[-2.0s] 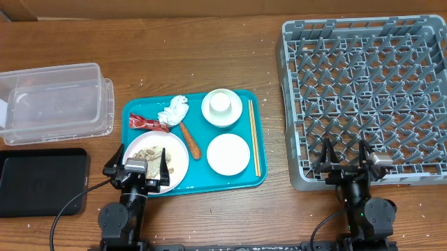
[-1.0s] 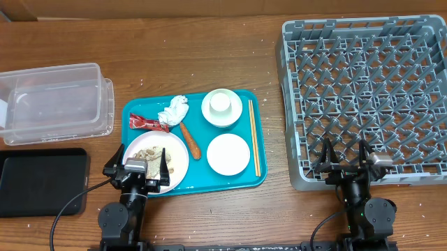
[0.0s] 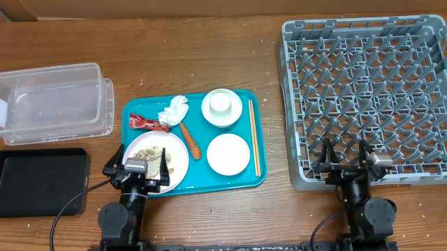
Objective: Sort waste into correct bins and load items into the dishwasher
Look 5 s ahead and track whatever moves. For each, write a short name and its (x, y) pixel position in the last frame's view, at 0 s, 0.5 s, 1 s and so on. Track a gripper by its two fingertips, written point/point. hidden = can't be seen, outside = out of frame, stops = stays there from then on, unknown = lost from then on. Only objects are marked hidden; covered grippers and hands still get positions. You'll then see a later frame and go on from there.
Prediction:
robot's left gripper: (125, 145)/(163, 149) (125, 145)/(163, 149) (125, 145)/(163, 149) (161, 147)/(191, 162) (178, 153)/(195, 171) (155, 163)/(185, 168) (155, 161)/(186, 158) (147, 178)/(181, 170) (136, 160)/(171, 148) (155, 156)/(191, 147) (163, 163)/(198, 157)

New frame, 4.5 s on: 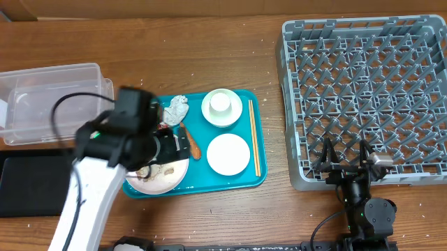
robot's left gripper: (155, 156)/(191, 147) (163, 163)/(198, 157) (169, 168)/(202, 165) (171, 165)/(204, 163) (162, 168)/(196, 165) (163, 175)/(198, 173) (172, 161)/(206, 163) (170, 164)/(203, 167) (175, 158)/(206, 161) (183, 163)/(197, 165) (189, 163)/(190, 163)

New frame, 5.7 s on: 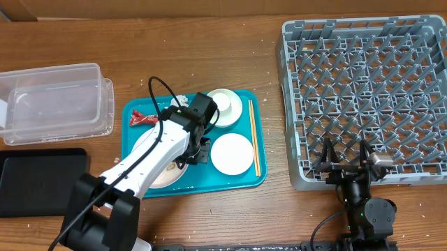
large pinkish-white plate: (159, 156) (154, 158) (150, 163) (145, 168) (142, 172) (138, 165) (123, 152) (95, 150) (68, 147) (59, 149) (50, 151)
rice and peanut scraps: (156, 156) (151, 158) (146, 163) (142, 168) (139, 171) (133, 164) (116, 151) (90, 150) (65, 149) (60, 160) (54, 172)
red wrapper: (149, 119) (147, 119) (145, 122) (143, 126) (136, 131) (130, 134) stops
robot's left gripper: (191, 159)/(191, 159) (185, 157)/(185, 157) (182, 161)/(182, 161) (178, 167)/(178, 167) (175, 170)/(176, 170) (176, 163)/(176, 163) (162, 146)/(162, 146) (132, 131)/(132, 131) (97, 124)/(97, 124) (73, 124)/(73, 124) (50, 127)/(50, 127)

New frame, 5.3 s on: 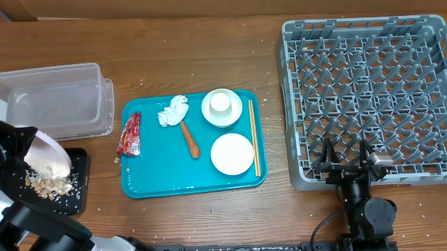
large pinkish-white plate: (45, 153) (37, 150) (40, 148) (58, 146) (100, 140) (134, 145) (148, 155) (155, 160) (155, 165) stops
robot's left gripper: (35, 129)/(35, 129) (16, 134)/(16, 134) (14, 128)/(14, 128) (28, 132)/(28, 132) (88, 112)/(88, 112) (166, 135)/(166, 135) (186, 148)/(186, 148) (191, 158)/(191, 158) (189, 160)/(190, 160) (188, 157)/(188, 157) (180, 165)/(183, 165)

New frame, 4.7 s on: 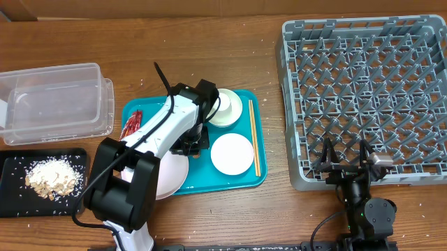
robot's left gripper: (187, 155)/(187, 155) (181, 166)/(181, 166) (184, 165)/(185, 165) (174, 160)/(174, 160) (184, 137)/(187, 137) (188, 137)/(207, 133) (182, 132)/(200, 127) (181, 128)/(196, 122) (182, 131)/(197, 125) (184, 135)/(197, 129) (190, 133)/(194, 131)

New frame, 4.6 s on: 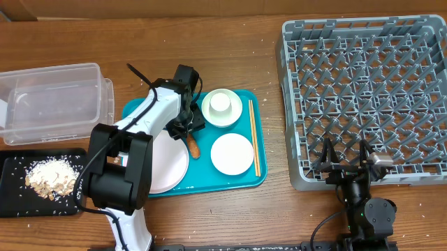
orange carrot: (191, 141) (190, 133) (172, 125) (98, 127) (76, 154) (54, 181) (58, 181) stops
robot's left gripper: (185, 135)/(198, 129) (190, 133)/(193, 132) (173, 114)/(177, 112) (66, 128)/(68, 124) (21, 176)/(22, 172) (40, 184)/(41, 180) (43, 185)/(48, 165) (50, 158)/(53, 140) (98, 110)/(114, 87) (167, 100)/(197, 94) (161, 112)/(185, 112)

